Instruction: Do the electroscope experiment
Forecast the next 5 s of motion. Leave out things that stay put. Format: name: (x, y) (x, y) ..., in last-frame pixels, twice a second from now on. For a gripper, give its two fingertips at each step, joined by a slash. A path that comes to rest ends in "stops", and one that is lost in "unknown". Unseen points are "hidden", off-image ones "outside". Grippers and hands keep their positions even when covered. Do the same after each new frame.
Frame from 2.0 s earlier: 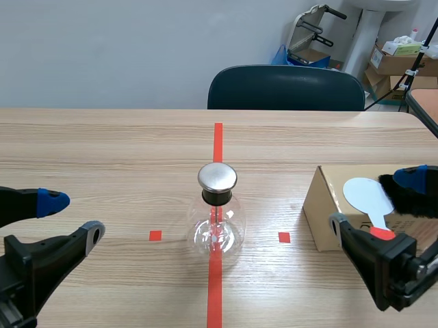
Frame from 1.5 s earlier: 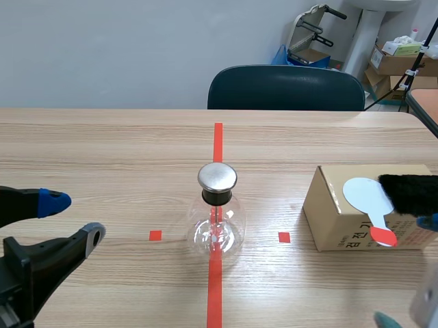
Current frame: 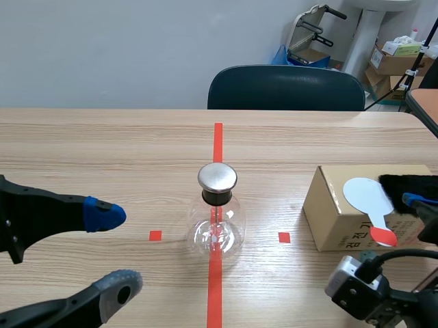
white plastic paddle with red-taped handle: (370, 204) (370, 204) (370, 204) (370, 204) (370, 203) (370, 203) (370, 203) (370, 203) (370, 203) (370, 203) (377, 195)
robot's right gripper: (366, 254)/(407, 204) (360, 252)/(396, 202) (376, 238)/(388, 221) (382, 230)/(382, 229) (382, 230)/(382, 229) (382, 230)/(382, 229) (382, 230)/(382, 229) (382, 230)/(382, 229) (382, 230)/(382, 229) (382, 230)/(382, 229) (389, 221)/(389, 220)

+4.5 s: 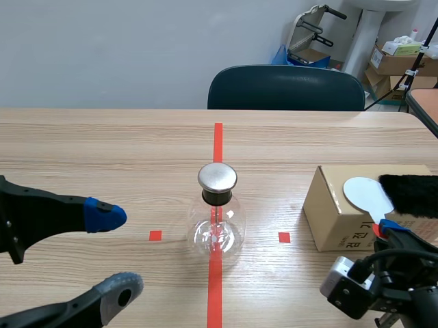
white plastic paddle with red-taped handle: (370, 203) (377, 195) (352, 144) (327, 145) (306, 148) (304, 158) stops
robot's left gripper: (123, 220)/(136, 271) (122, 219)/(135, 269) (126, 234)/(135, 262) (137, 231)/(137, 231) (145, 235)/(145, 235) (157, 244)/(157, 244) (171, 244)/(171, 244) (176, 240)/(176, 240) stops
robot's right gripper: (382, 230)/(382, 229) (389, 221)/(389, 220) (361, 170)/(361, 169) (323, 173)/(323, 173) (315, 176)/(316, 175) (310, 194)/(311, 193) (309, 191)/(309, 191) stops

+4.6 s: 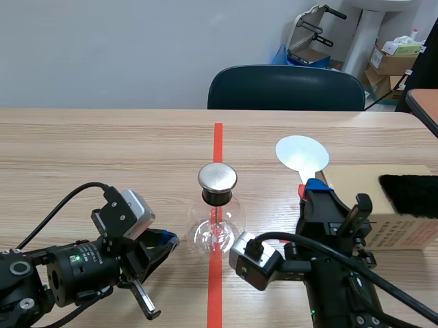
white plastic paddle with red-taped handle: (304, 161) (304, 161) (304, 161) (304, 161) (304, 161) (298, 161) (271, 164) (241, 170) (224, 174) (222, 175) (254, 167)
robot's right gripper: (310, 189)/(310, 188) (310, 189)/(310, 188) (310, 189)/(310, 188) (310, 189)/(310, 188) (310, 189)/(310, 188) (307, 189)/(307, 188) (281, 191)/(281, 190) (252, 198)/(252, 197) (240, 203)/(240, 202) (239, 203)/(239, 202) (263, 195)/(263, 194)

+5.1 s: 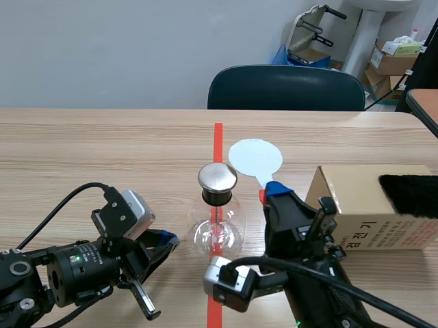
white plastic paddle with red-taped handle: (259, 165) (317, 162) (331, 163) (299, 165) (257, 167) (229, 174) (224, 178) (228, 176) (261, 170) (330, 165) (336, 166)
robot's right gripper: (269, 193)/(270, 193) (322, 190)/(322, 189) (336, 191)/(337, 190) (314, 189)/(315, 189) (266, 195)/(266, 194) (243, 203)/(243, 202) (241, 205)/(241, 205) (241, 205)/(241, 205) (275, 195)/(275, 194) (338, 194)/(338, 193) (340, 194)/(340, 193)

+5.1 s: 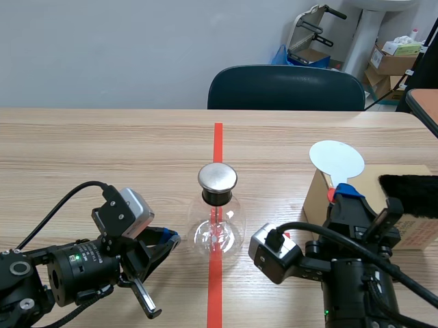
white plastic paddle with red-taped handle: (337, 166) (337, 166) (336, 166) (334, 166) (340, 167) (391, 165) (424, 187) (437, 198) (437, 200) stops
robot's left gripper: (177, 238)/(177, 238) (180, 239)/(180, 239) (180, 238)/(180, 238) (179, 238)/(179, 238) (180, 232)/(180, 232) (153, 231)/(156, 234) (125, 217)/(141, 264) (124, 239)/(129, 309) stops
robot's right gripper: (340, 194)/(340, 193) (339, 194)/(340, 193) (339, 194)/(340, 193) (338, 193)/(339, 192) (344, 191)/(344, 191) (407, 190)/(407, 189) outside outside outside outside outside

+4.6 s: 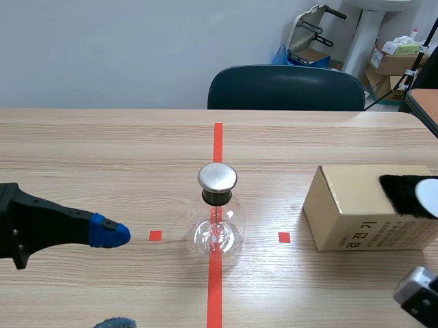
white plastic paddle with red-taped handle: (437, 204) (437, 204) (437, 203) (434, 205) (431, 207) (437, 203) (431, 207) (405, 206) (398, 207) (391, 207) (393, 208)
robot's right gripper: outside (426, 240)/(427, 239) outside outside outside outside (420, 240)/(420, 239) (427, 241)/(428, 240) outside outside (435, 238)/(436, 237)

